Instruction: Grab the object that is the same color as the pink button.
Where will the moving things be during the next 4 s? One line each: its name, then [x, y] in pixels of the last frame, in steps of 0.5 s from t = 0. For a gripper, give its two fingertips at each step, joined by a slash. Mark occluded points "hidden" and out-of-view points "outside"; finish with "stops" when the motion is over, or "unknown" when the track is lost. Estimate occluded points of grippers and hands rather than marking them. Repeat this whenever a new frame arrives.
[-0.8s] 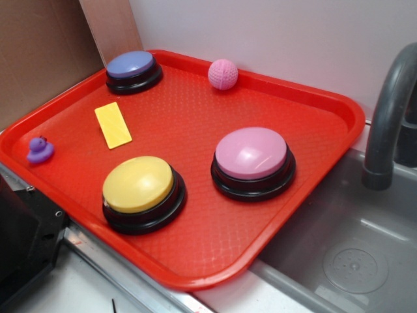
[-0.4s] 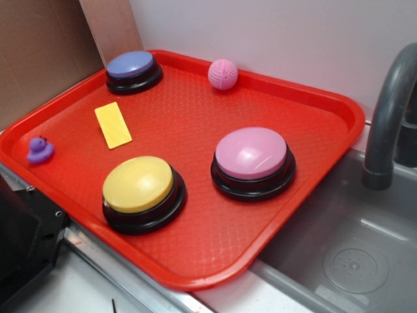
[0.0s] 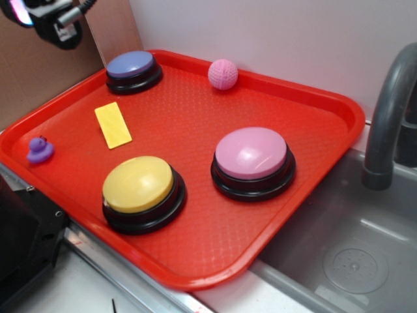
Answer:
robot's right gripper: [40, 27]/[74, 42] [96, 28]/[131, 40] [87, 32]/[125, 41] [112, 63]/[148, 73] [157, 82]/[190, 90] [185, 74]/[218, 82] [201, 74]/[233, 85] [212, 81]/[236, 90] [214, 83]/[230, 89]

